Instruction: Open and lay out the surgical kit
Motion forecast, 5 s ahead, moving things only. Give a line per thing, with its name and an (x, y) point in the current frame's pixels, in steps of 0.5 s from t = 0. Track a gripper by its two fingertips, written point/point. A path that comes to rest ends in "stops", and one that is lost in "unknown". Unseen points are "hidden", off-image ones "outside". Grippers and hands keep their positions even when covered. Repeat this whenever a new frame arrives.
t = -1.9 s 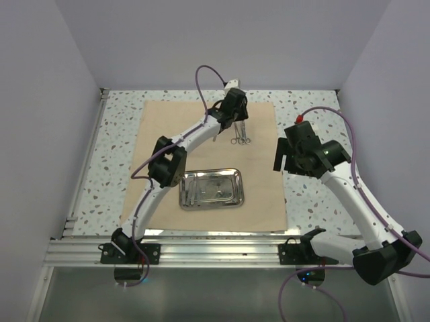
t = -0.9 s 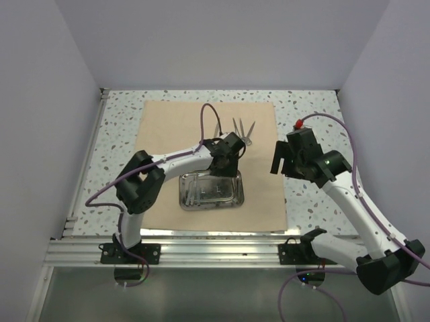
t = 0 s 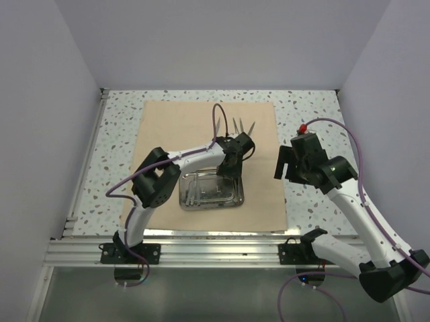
steel tweezers: (234, 187) (227, 188) (222, 190) (221, 191) (220, 191) (216, 181) (219, 142) (213, 130) stops
robot's left gripper: (224, 175)/(235, 176) (227, 177)/(227, 177) (217, 172)/(232, 173) (213, 176)/(226, 177) (211, 182)/(219, 183) (216, 179)/(216, 179) (219, 130)/(219, 130) (212, 120)/(212, 120) (206, 120)/(216, 119) (214, 168)/(229, 167) (225, 188)/(239, 187)
robot's right gripper: (277, 173)/(299, 177) (278, 174)/(300, 177) (279, 175)/(301, 178) (280, 176)/(302, 179) (281, 178)/(303, 181) (279, 178)/(300, 181) (275, 176)/(296, 179) (274, 170)/(295, 173) (273, 170)/(294, 173) (273, 177)/(294, 180) (279, 181)/(301, 184)

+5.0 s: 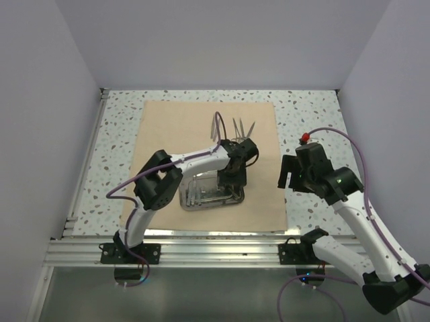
fine steel tweezers: (230, 188) (230, 175) (216, 139) (207, 126) (206, 125) (206, 125) (206, 125) (206, 125) hidden hidden (206, 125)
steel scalpel handle: (193, 190) (194, 191) (194, 191) (194, 191) (194, 191) (195, 191) (195, 190) (195, 189) (196, 183) (197, 177) (196, 188)
robot's left gripper: (225, 188)/(239, 187) (230, 177)/(230, 177) (218, 130)/(218, 130) (208, 123)/(221, 123) (193, 145)/(203, 145) (184, 179)/(192, 179) (193, 176)/(199, 176) (195, 174)/(195, 174) (195, 167)/(195, 167) (198, 159)/(198, 159) (199, 173)/(199, 173)
robot's right gripper: (279, 181)/(301, 184) (281, 183)/(302, 186) (277, 179)/(298, 181) (273, 173)/(293, 175) (270, 172)/(290, 174) (269, 174)/(289, 176) stops

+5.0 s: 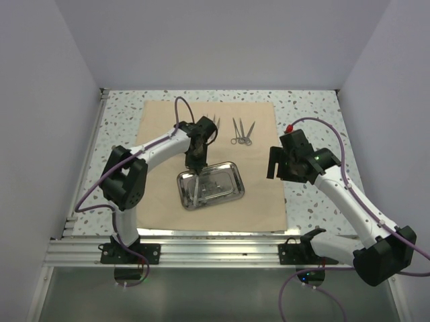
steel scalpel handle: (196, 189) (196, 157) (184, 135) (183, 129) hidden (183, 129) stops
steel scalpel handle: (200, 193) (200, 193) (200, 193) (200, 193) (200, 193) (200, 193) hidden hidden (202, 193) (201, 183) (195, 141)
robot's left gripper: (199, 173)/(199, 173) (197, 141)/(197, 141) (184, 120)/(184, 120) (172, 110)/(185, 111) (187, 167)/(199, 168) (202, 194)/(213, 195) (200, 204)/(209, 203) (202, 200)/(211, 200) (203, 200)/(203, 200) (207, 183)/(207, 183) (194, 140)/(194, 140)
robot's right gripper: (269, 175)/(289, 178) (269, 175)/(288, 178) (271, 178)/(292, 181) (271, 176)/(291, 178) (269, 178)/(289, 181) (271, 180)/(291, 182) (272, 182)/(292, 183) stops

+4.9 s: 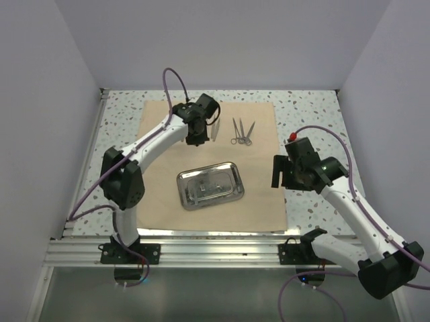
steel scalpel handle: (197, 143) (183, 126) (181, 127) (181, 127) (181, 127) (181, 127) (181, 127) hidden (181, 127) hidden hidden
steel scalpel handle: (194, 194) (194, 194) (194, 194) (194, 194) hidden hidden (204, 172) (192, 158) (182, 157) (181, 161) (182, 161)
robot's left gripper: (198, 144)/(198, 144) (183, 125)/(183, 125) (174, 132)/(184, 133) (186, 184)/(196, 184) (194, 200)/(203, 200) (197, 203)/(201, 202) (197, 197)/(197, 197) (193, 146)/(193, 146) (184, 129)/(184, 129) (179, 153)/(183, 154) (181, 154)/(185, 155)
robot's right gripper: (273, 184)/(293, 186) (272, 179)/(293, 181) (270, 176)/(290, 178) (272, 175)/(292, 177) (277, 182)/(297, 184) (278, 185)/(298, 187) (278, 185)/(298, 186) (276, 183)/(296, 185) (273, 179)/(293, 181) (270, 174)/(290, 176) (266, 168)/(285, 170)

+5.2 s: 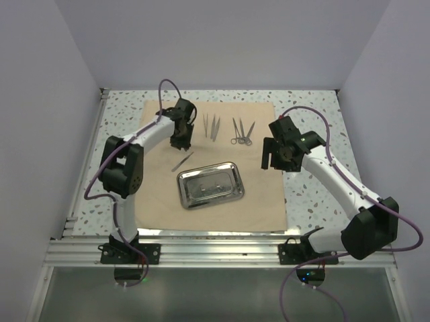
steel scalpel handle: (182, 162) (182, 162) (181, 161) (181, 162) (180, 164) (179, 165) (179, 162) (178, 165) (179, 166) (179, 155) (180, 135)
robot's left gripper: (181, 149)/(186, 150) (179, 155)/(188, 157) (179, 161)/(188, 162) (184, 159)/(184, 159) (182, 161)/(182, 161) (181, 164)/(181, 164) (181, 155)/(181, 155) (180, 164)/(180, 164) (180, 164)/(181, 164) (181, 148)/(181, 148) (183, 132)/(183, 132)

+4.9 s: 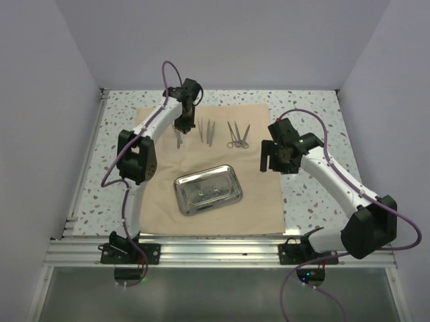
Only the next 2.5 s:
beige cloth: (205, 170) (205, 170) (205, 170) (205, 169) (204, 164) (204, 161)
steel tray: (208, 190) (208, 190) (208, 190) (207, 188) (207, 183) (208, 180)
ring-handled forceps: (232, 135) (232, 135) (232, 135) (231, 133) (231, 129) (231, 126)
steel scissors: (239, 135) (239, 135) (239, 135) (238, 133) (237, 129) (238, 126)
steel tweezers: (212, 134) (212, 134) (212, 134) (212, 132) (211, 128) (212, 124)
steel tweezers: (208, 131) (208, 131) (208, 131) (208, 129) (207, 125) (208, 122)
fine steel tweezers: (201, 131) (201, 131) (201, 131) (200, 129) (200, 124) (201, 120)
steel scalpel handle: (178, 135) (178, 135) (178, 135) (178, 133) (177, 128) (178, 126)
steel scalpel handle: (176, 133) (176, 133) (176, 133) (176, 131) (175, 126) (176, 123)
steel scalpel handle: (181, 136) (178, 134) (178, 134) (178, 131) (178, 127) (178, 124)
robot's left gripper: (185, 133)/(185, 133) (168, 130)/(178, 130) (148, 129)/(159, 128) (147, 130)/(150, 130) (148, 119)/(148, 119) (134, 121)/(151, 116)
robot's right gripper: (263, 170)/(283, 172) (263, 172)/(282, 173) (258, 140)/(276, 143) (261, 135)/(270, 136) (263, 125)/(263, 125) (267, 125)/(287, 132)

